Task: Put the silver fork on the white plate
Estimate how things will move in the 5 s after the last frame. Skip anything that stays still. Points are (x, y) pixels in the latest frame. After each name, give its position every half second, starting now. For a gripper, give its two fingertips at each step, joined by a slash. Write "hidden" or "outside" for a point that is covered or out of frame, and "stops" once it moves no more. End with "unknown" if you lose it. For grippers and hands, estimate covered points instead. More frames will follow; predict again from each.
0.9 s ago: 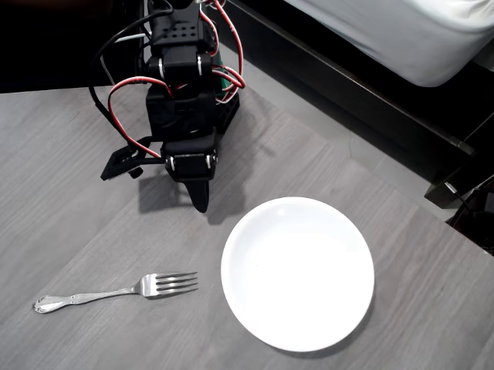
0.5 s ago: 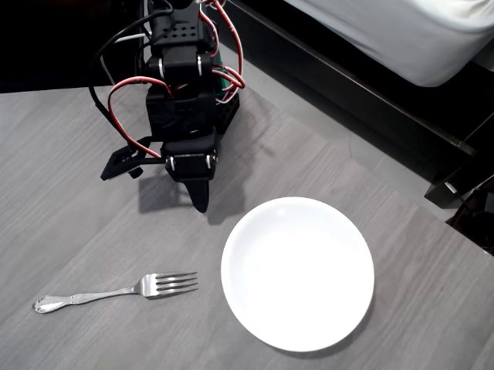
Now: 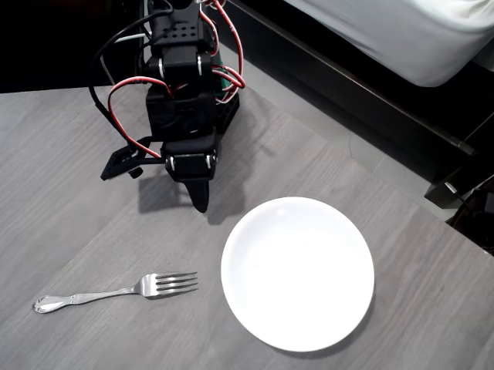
gripper: (203, 209)/(203, 209) (203, 209)/(203, 209) (203, 209)/(203, 209) (192, 210)/(192, 210) (171, 219)/(171, 219) (124, 266)/(124, 279) (143, 272)/(145, 306) (156, 275)/(158, 306) (150, 278)/(151, 307) (150, 280)/(151, 304) (150, 280)/(151, 294)

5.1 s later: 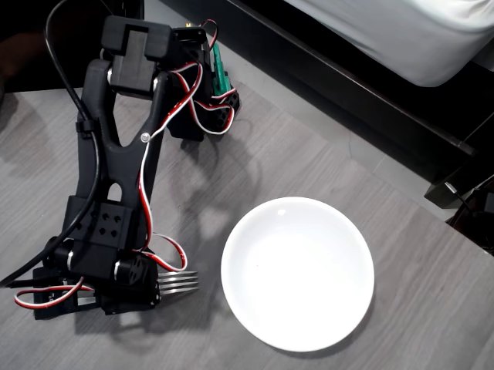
silver fork: (117, 294) (107, 303) (180, 310) (227, 311) (245, 309) (262, 306) stops
gripper: (150, 280)/(151, 294) (137, 286)/(138, 301) (191, 291)/(195, 307) (288, 278)/(296, 290) (286, 277)/(294, 289) (288, 274)/(308, 304) (204, 291)/(206, 306) (149, 236)/(149, 236) (195, 217)/(195, 217) (201, 214)/(201, 214) (202, 209)/(202, 209)

